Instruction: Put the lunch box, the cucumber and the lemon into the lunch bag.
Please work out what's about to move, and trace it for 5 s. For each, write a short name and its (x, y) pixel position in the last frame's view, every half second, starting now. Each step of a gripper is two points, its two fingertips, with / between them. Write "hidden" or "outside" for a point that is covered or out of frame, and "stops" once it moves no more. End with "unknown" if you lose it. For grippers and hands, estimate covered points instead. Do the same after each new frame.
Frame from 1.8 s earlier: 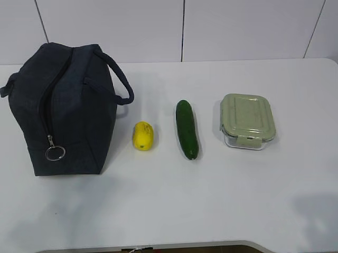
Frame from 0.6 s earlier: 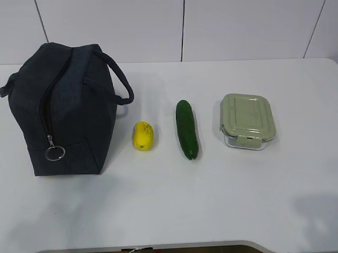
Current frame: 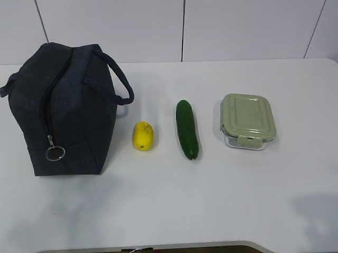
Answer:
robot's right gripper: outside outside outside (242, 38)/(262, 50) (280, 33)/(290, 52) (274, 76)/(284, 90) (268, 101)/(278, 115) (269, 108)/(278, 123) (265, 111)/(273, 125) (263, 110)/(271, 124) (258, 110)/(266, 125)

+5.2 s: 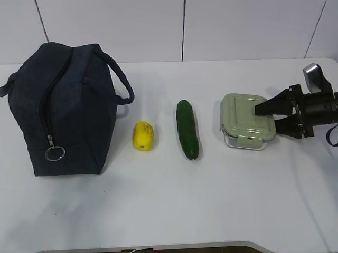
lunch box with green lid: (248, 121) (247, 121) (245, 121) (245, 121) (245, 120) (246, 117) (250, 108) (250, 101) (249, 94) (240, 89) (231, 84)
robot's left gripper: outside outside outside outside outside outside outside outside outside outside (7, 57)/(25, 46)
robot's right gripper: (256, 112)/(264, 127) (254, 114)/(262, 128) (255, 113)/(261, 125) (255, 113)/(261, 124) (255, 113)/(260, 125) (257, 111)/(263, 123) (260, 100)/(266, 111) (262, 93)/(268, 105) (263, 84)/(269, 96) (265, 73)/(270, 87) (242, 75)/(247, 88)

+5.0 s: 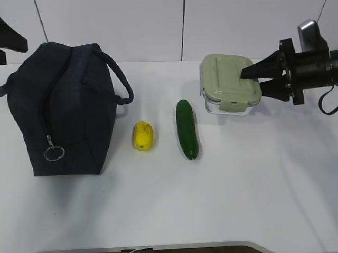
dark blue lunch bag: (64, 109) (70, 108) (76, 107) (83, 109) (87, 109) (88, 109) (88, 109) (89, 111) (94, 111) stops
lunch box with green lid: (231, 84) (215, 79) (197, 68) (170, 42) (140, 34) (123, 33) (113, 33) (102, 53) (115, 84) (114, 94) (106, 99)
yellow lemon: (143, 136) (143, 136) (143, 136) (143, 136) (143, 136) (143, 136) (143, 136) (145, 136) (155, 134) stops
robot's left gripper: (7, 57)/(25, 46) (35, 82)/(51, 72) (48, 75)/(57, 68) (55, 75)/(63, 67) (62, 68)/(62, 68) (62, 68)/(62, 68) (64, 68)/(64, 68) (65, 68)/(65, 68) (65, 69)/(65, 69) (67, 69)/(67, 69) (74, 70)/(74, 69)
robot's right gripper: (242, 75)/(247, 88) (226, 69)/(232, 83) (213, 65)/(218, 79) (185, 34)/(191, 50) (161, 20)/(167, 38) (135, 27)/(145, 44) (132, 20)/(141, 38) (118, 42)/(129, 58) (127, 74)/(140, 83) (125, 84)/(138, 92) (108, 89)/(123, 91)

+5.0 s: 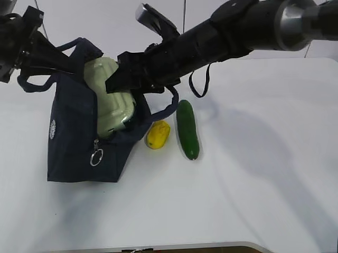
dark blue lunch bag: (95, 113) (91, 117) (87, 120) (80, 123) (77, 123) (79, 118) (80, 113) stops
lunch box with green lid: (107, 99) (100, 106) (86, 122) (75, 135) (72, 138) (75, 134) (77, 129) stops
green cucumber: (187, 130) (187, 130) (187, 130) (187, 130) (187, 130) (187, 130) (187, 130) (187, 130) (187, 130) (187, 130) (182, 121)
robot's left gripper: (74, 69)/(74, 69) (75, 70)/(75, 70) (76, 72)/(76, 71) (72, 79)/(72, 79) (69, 83)/(69, 82) (57, 67)/(57, 67) (60, 60)/(60, 60) stops
robot's right gripper: (109, 88)/(124, 91) (101, 97)/(116, 95) (91, 105)/(108, 102) (92, 112)/(109, 107) (109, 72)/(125, 68) (173, 78)/(190, 73) (177, 99)/(196, 97) (174, 110)/(193, 110) (173, 110)/(195, 110) (171, 117)/(193, 118) (176, 118)/(192, 118)

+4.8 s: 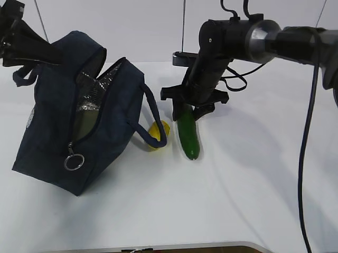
dark blue lunch bag: (80, 113) (80, 113) (80, 113) (80, 113) (80, 113) (80, 113) (80, 113) (80, 113) (80, 113) (74, 115) (63, 117)
green cucumber: (188, 130) (170, 102) (152, 75) (137, 66) (125, 83) (114, 92) (104, 90) (94, 88) hidden hidden hidden
robot's left gripper: (60, 59)/(61, 59) (60, 59)/(61, 59) (60, 59)/(60, 59) (60, 58)/(60, 58) (59, 58)/(59, 58) (59, 58)/(59, 58) (59, 58)/(59, 58) (59, 57)/(59, 57) (59, 57)/(59, 57) (52, 64)/(52, 64) (35, 73)/(35, 73)
robot's right gripper: (175, 118)/(192, 118) (178, 105)/(195, 105) (151, 48)/(169, 52) (118, 36)/(135, 46) (119, 48)/(137, 58) (88, 68)/(108, 78) (81, 72)/(99, 84) (82, 63)/(102, 78) (82, 69)/(102, 83) (94, 56)/(117, 64) (134, 52)/(156, 55)

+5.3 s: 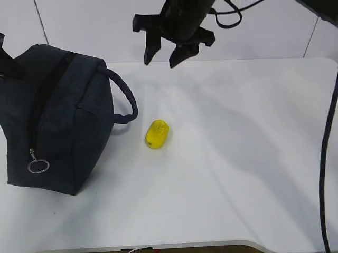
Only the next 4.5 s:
robot's right gripper: (147, 62)/(169, 65) (147, 89)/(175, 94) (147, 88)/(178, 95) (148, 95)/(178, 101) (147, 108)/(175, 113) (147, 114)/(174, 119) (145, 123)/(171, 128) (146, 123)/(172, 128) (145, 127)/(171, 132) (149, 128)/(167, 132)

